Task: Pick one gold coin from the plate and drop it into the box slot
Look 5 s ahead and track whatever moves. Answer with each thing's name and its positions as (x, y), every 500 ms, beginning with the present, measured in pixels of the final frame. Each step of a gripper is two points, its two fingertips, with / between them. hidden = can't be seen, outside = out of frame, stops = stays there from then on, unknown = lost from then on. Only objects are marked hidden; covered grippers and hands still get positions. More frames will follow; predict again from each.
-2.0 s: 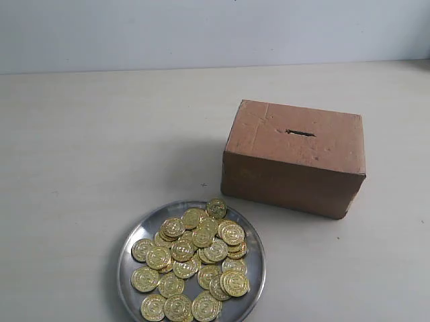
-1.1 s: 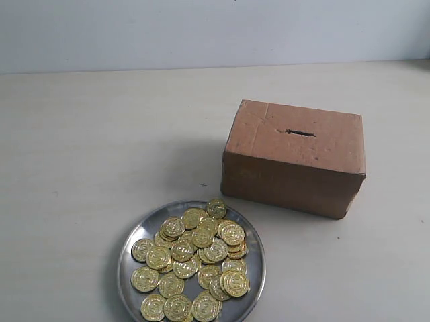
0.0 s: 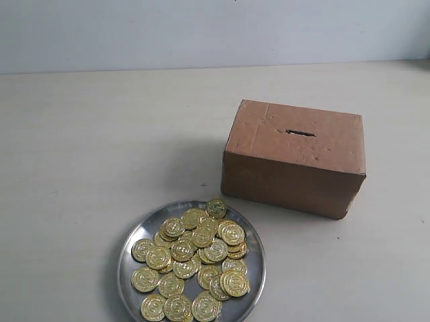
robot's right gripper: outside (318, 130)/(318, 130) (258, 143)/(258, 142) (227, 115)/(228, 115) (200, 195)/(200, 195) (185, 237)/(185, 237) (166, 260)/(181, 233) (182, 266)/(192, 225) (182, 266)/(189, 226) (177, 271)/(185, 233) (177, 267)/(183, 237)

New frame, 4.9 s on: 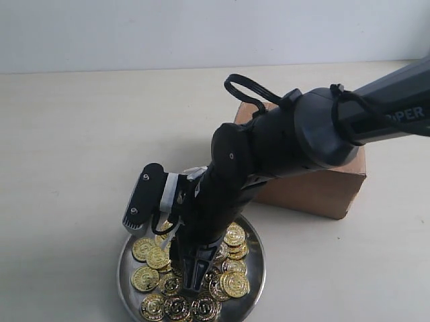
gold coin: (158, 258) (158, 258) (158, 258) (158, 258) (158, 258) hidden hidden hidden hidden (166, 252) (165, 252)
robot's right gripper: (177, 268)/(184, 236) (177, 262)/(182, 239) (176, 262)/(182, 235) (169, 263)/(178, 232) (164, 268)/(165, 235) (160, 273)/(162, 240) (156, 273)/(159, 242) (147, 253)/(155, 214) (163, 271)/(169, 235) (163, 269)/(169, 234) (164, 268)/(169, 241)

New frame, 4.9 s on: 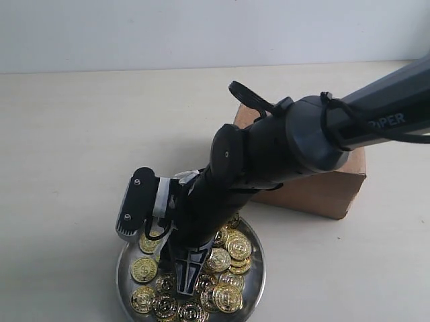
gold coin: (165, 252) hidden (154, 259) (152, 253) (148, 235) (148, 229) (145, 221) (135, 210) (130, 197) (128, 192) (127, 189)
gold coin: hidden hidden (150, 256) (149, 251) (146, 233) (146, 228) (144, 220) (134, 209) (129, 197) (127, 192) (126, 189)
gold coin: hidden hidden (157, 260) (155, 253) (151, 235) (150, 230) (148, 221) (138, 210) (133, 198) (131, 192) (129, 190)
robot's left gripper: outside outside outside outside outside (34, 223)/(35, 211) (97, 223)/(102, 198) (117, 209)/(122, 192) (118, 206)/(121, 192) (118, 202)/(121, 187) (118, 200)/(121, 186)
robot's right gripper: (164, 269)/(169, 240) (156, 260)/(160, 231) (152, 271)/(153, 233) (154, 275)/(154, 236) (148, 248)/(151, 212) (147, 247)/(151, 211) (153, 237)/(155, 201) (132, 231)/(140, 196) (125, 215)/(135, 180) (124, 212)/(134, 178) (120, 206)/(132, 172)

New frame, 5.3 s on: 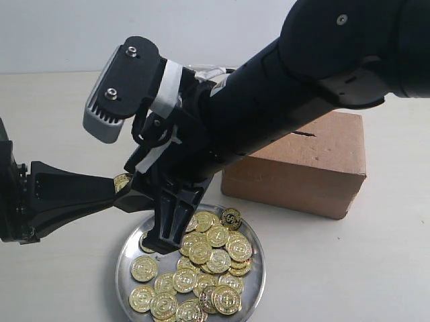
gold coin: (126, 188) (125, 186) (128, 187) (132, 188) (134, 187) (137, 193) (142, 212) (161, 260) (155, 252) stops
gold coin: (125, 188) (125, 186) (119, 213) (111, 248) (106, 248) stops
gold coin: (128, 188) (128, 187) hidden hidden hidden (141, 196) (146, 214) (176, 264) (176, 260) stops
robot's left gripper: (119, 195)/(120, 190) (119, 184)/(120, 179) (135, 194)/(136, 192) (139, 194)/(139, 192) (140, 184)/(140, 182) (140, 194)/(141, 193) (144, 211)/(144, 210) (153, 226)/(172, 203) (135, 191)/(136, 191) (39, 81)/(40, 81) (10, 116)/(11, 116)
robot's right gripper: (120, 206)/(131, 172) (119, 202)/(131, 169) (119, 207)/(130, 174) (122, 208)/(133, 174) (133, 202)/(151, 149) (188, 193)/(190, 187) (192, 203)/(192, 202) (193, 209)/(194, 209) (199, 194)/(199, 193) (200, 165)/(200, 164) (217, 91)/(217, 91)

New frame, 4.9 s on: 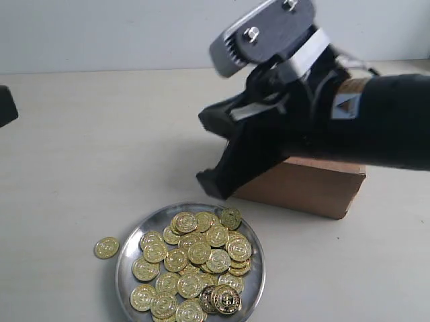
robot's left gripper: (19, 103)/(19, 104) outside outside outside outside outside outside outside outside stops
robot's right gripper: (206, 115)/(207, 115) outside outside outside outside outside outside outside outside outside outside

